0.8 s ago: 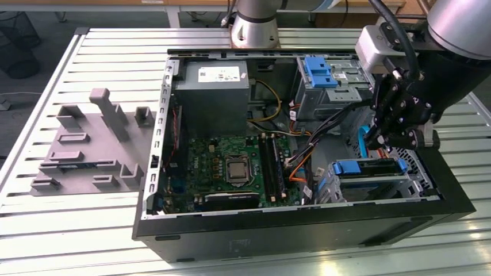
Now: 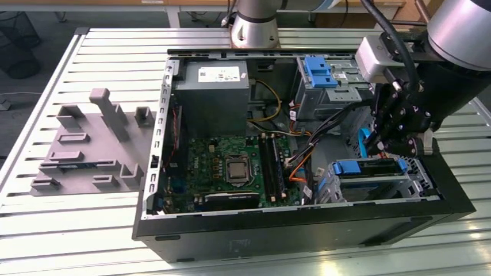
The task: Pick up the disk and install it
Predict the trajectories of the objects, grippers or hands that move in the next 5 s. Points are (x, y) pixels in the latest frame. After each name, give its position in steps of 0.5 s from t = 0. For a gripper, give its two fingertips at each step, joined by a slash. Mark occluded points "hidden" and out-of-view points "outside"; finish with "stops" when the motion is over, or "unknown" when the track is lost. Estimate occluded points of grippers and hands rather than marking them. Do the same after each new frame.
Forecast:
gripper: (372, 146)/(373, 150) (371, 149)/(373, 153) (371, 149)/(372, 152) (368, 143)/(369, 147) (369, 146)/(370, 149) (370, 149)/(371, 153) (371, 150)/(372, 154) (372, 153)/(373, 157) stops

